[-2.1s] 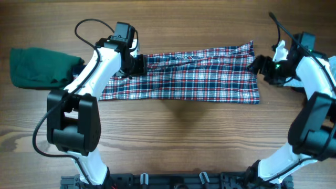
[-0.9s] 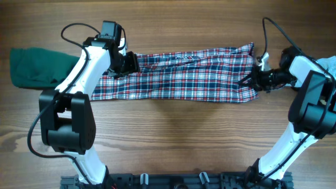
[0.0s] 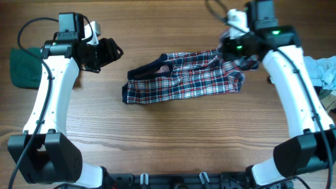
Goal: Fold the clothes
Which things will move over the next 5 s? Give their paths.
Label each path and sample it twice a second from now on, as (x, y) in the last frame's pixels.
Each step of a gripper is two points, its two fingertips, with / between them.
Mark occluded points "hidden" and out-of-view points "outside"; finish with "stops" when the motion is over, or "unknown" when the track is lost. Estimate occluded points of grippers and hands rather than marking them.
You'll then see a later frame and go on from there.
red and navy plaid garment: (190, 76) (162, 84) (156, 89) (156, 88) (157, 87) (158, 85) (149, 85) (144, 86) (181, 82) (160, 87) (177, 86)
robot's left gripper: (108, 60)/(123, 53) (83, 61)/(95, 50) (84, 62)/(96, 51) (84, 62)/(96, 51) (84, 63)/(97, 53) (131, 76)/(133, 75) (120, 80)/(128, 75) (131, 78)/(140, 72) (130, 75)/(139, 70) (115, 50)/(124, 45) (153, 56)/(153, 56)
robot's right gripper: (222, 50)/(222, 50) (135, 91)/(142, 84) (162, 83)/(178, 74) (157, 78)/(160, 76) (131, 59)/(145, 49) (182, 71)/(197, 71) (190, 70)/(207, 65) (172, 82)/(185, 78) (222, 72)/(223, 72) (181, 77)/(182, 77) (214, 78)/(215, 77)

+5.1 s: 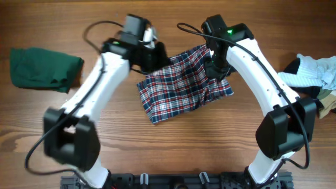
red and navy plaid garment: (184, 85) (191, 86) (178, 88) (171, 83) stops
robot's left gripper: (170, 62)/(170, 62) (199, 80)/(199, 80) (187, 84)/(193, 81) (129, 53)/(134, 47) (112, 56)/(119, 48) (165, 70)/(165, 70) (158, 60)/(158, 60) (143, 60)/(155, 57) (148, 75)/(155, 73) (141, 82)/(156, 69) (133, 98)/(147, 83)
robot's right gripper: (217, 74)/(218, 74) (215, 74)/(216, 74) (193, 78)/(194, 78) (181, 77)/(182, 76) (163, 70)/(178, 66) (188, 78)/(189, 78) (159, 109)/(159, 109) (186, 83)/(187, 83) (186, 92)/(189, 93) (192, 79)/(193, 79) (179, 85)/(180, 85)

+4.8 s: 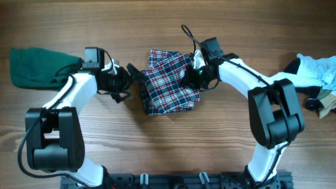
red and navy plaid garment: (170, 82) (172, 82) (173, 83) (158, 68) (43, 43) (47, 68) (45, 72) stops
robot's left gripper: (132, 93)/(145, 76) (152, 92)/(162, 80) (162, 92)/(165, 88) (155, 72)/(155, 71) (44, 49)/(44, 48) (51, 76)/(50, 74) (49, 94)/(36, 76) (98, 71)/(115, 62) (110, 65)/(140, 62) stops
robot's right gripper: (180, 85)/(180, 85) (179, 85)/(180, 85) (180, 85)/(180, 85) (201, 63)/(202, 63) (207, 69)/(208, 69) (208, 74)/(208, 74) (208, 73)/(208, 74) (214, 65)/(215, 65) (209, 46)/(236, 40) (226, 51)/(257, 42) (241, 108)/(272, 105)

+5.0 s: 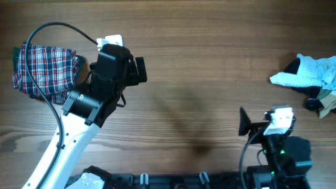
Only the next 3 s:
robot's left gripper: (110, 65)/(140, 62) (110, 65)/(140, 62) (110, 65)/(140, 62) (78, 59)/(110, 62) (95, 89)/(124, 98) (103, 99)/(129, 105) (104, 99)/(129, 105)
robot's right gripper: (241, 108)/(272, 105) (231, 99)/(258, 94) stops

